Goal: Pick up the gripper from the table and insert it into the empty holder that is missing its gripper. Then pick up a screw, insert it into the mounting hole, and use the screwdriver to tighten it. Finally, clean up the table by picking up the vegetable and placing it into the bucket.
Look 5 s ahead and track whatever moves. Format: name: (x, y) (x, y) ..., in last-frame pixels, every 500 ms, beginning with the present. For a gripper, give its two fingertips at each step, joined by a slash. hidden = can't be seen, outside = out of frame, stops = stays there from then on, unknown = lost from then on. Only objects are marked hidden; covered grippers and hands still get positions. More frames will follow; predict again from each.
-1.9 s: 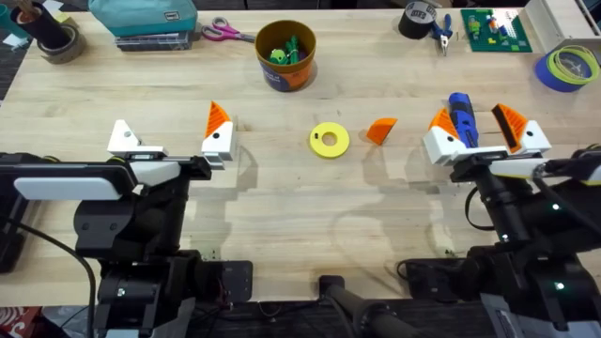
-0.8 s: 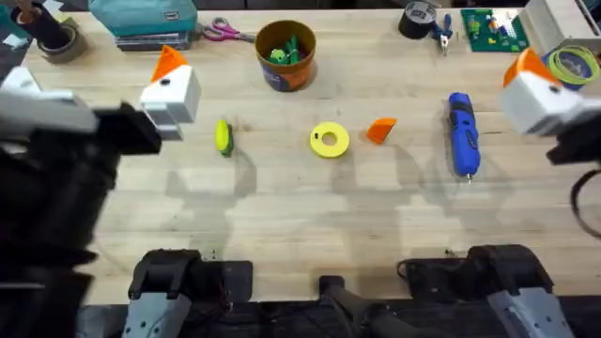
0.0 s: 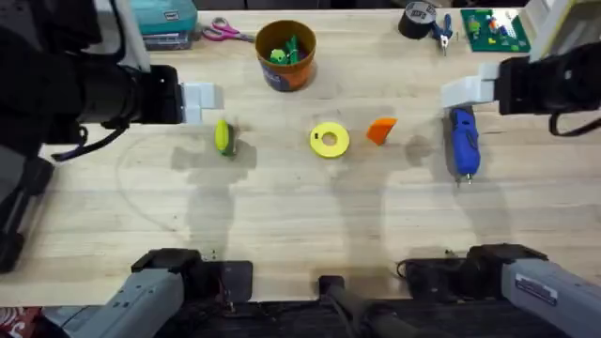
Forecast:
left gripper: (113, 92)/(214, 94) (131, 111)/(225, 111) (163, 132)/(241, 130) (186, 143)/(245, 142) (199, 139)/(232, 144) (185, 107)/(209, 114) (166, 84)/(193, 90) (133, 88)/(202, 84) (102, 87)/(213, 74) (101, 74)/(214, 72) (106, 51)/(223, 59)

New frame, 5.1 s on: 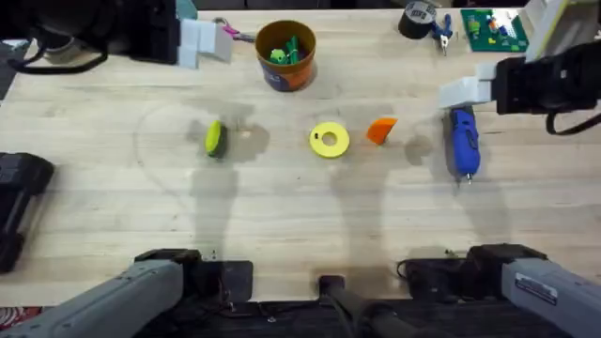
left gripper: (105, 43)/(224, 49) (99, 39)/(217, 40) (109, 58)/(226, 70) (115, 78)/(233, 86) (186, 91)/(285, 139) (245, 129)/(310, 196) (251, 138)/(311, 200) stops
right gripper: (447, 99)/(482, 95) (447, 99)/(482, 95) (447, 99)/(482, 95) (447, 99)/(482, 95) (447, 99)/(482, 95) (447, 99)/(482, 95) (447, 99)/(482, 95) (447, 99)/(482, 95) (447, 99)/(482, 95) (446, 98)/(481, 94) (438, 95)/(470, 88)

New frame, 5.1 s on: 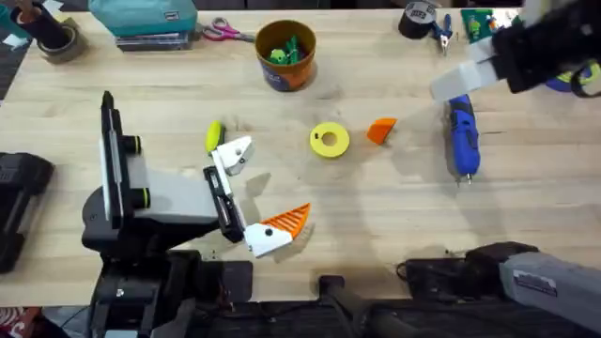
orange gripper finger piece: (380, 131) (380, 131) (380, 131) (380, 131) (380, 131) (376, 117) (367, 83) (357, 50) (344, 55) (330, 70) (316, 84)
right gripper: (436, 94)/(468, 86) (394, 105)/(422, 97) (378, 126)/(403, 113) (372, 135)/(395, 122) (375, 132)/(391, 124) (375, 116)/(383, 114) (363, 81)/(372, 84) (352, 46)/(362, 54) (344, 51)/(352, 60) (337, 66)/(343, 76) (330, 81)/(334, 92)

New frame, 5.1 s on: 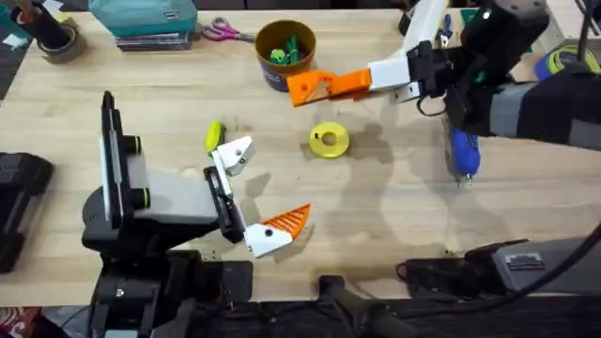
orange gripper finger piece: (314, 87) (302, 120) (292, 144) (286, 159) (278, 160) (272, 161) (269, 161) (269, 161) (268, 161) (266, 161) (262, 159)
right gripper: (329, 84)/(332, 95) (315, 116)/(320, 127) (305, 138)/(310, 150) (299, 153)/(303, 166) (291, 155)/(295, 168) (286, 155)/(289, 168) (284, 155)/(286, 168) (283, 155)/(286, 169) (281, 156)/(284, 169) (278, 156)/(282, 169) (273, 154)/(277, 167)

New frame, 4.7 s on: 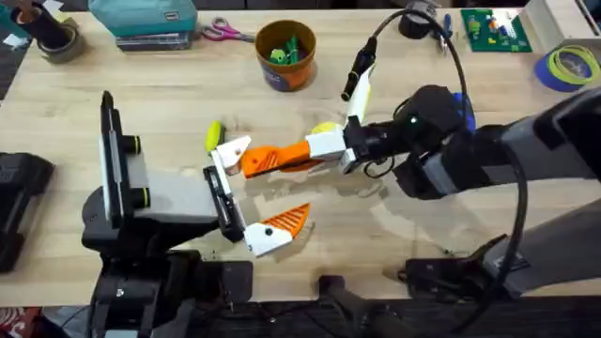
orange gripper finger piece: (265, 161) (260, 158) (255, 156) stops
left gripper: (249, 137)/(310, 203) (249, 137)/(310, 202) (248, 136)/(309, 201) (252, 138)/(309, 200) (272, 145)/(310, 202) (285, 149)/(310, 203) stops
right gripper: (277, 156)/(281, 169) (271, 152)/(275, 166) (264, 149)/(269, 163) (259, 146)/(264, 161) (255, 145)/(264, 166) (266, 134)/(274, 161) (296, 111)/(298, 142) (324, 78)/(323, 111) (343, 67)/(353, 87) (355, 100)/(380, 98) (360, 115)/(385, 106)

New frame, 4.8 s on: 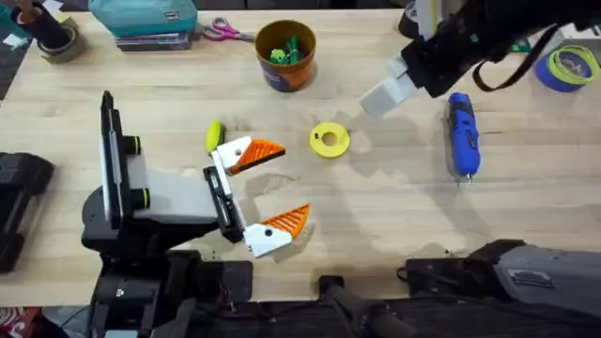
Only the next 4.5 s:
right gripper: (364, 109)/(390, 101) (353, 124)/(377, 113) (341, 140)/(365, 125) (326, 152)/(348, 133) (315, 149)/(336, 132) (311, 150)/(331, 132) (310, 147)/(330, 131) (310, 146)/(328, 131) (312, 145)/(325, 133) (314, 141)/(322, 134)

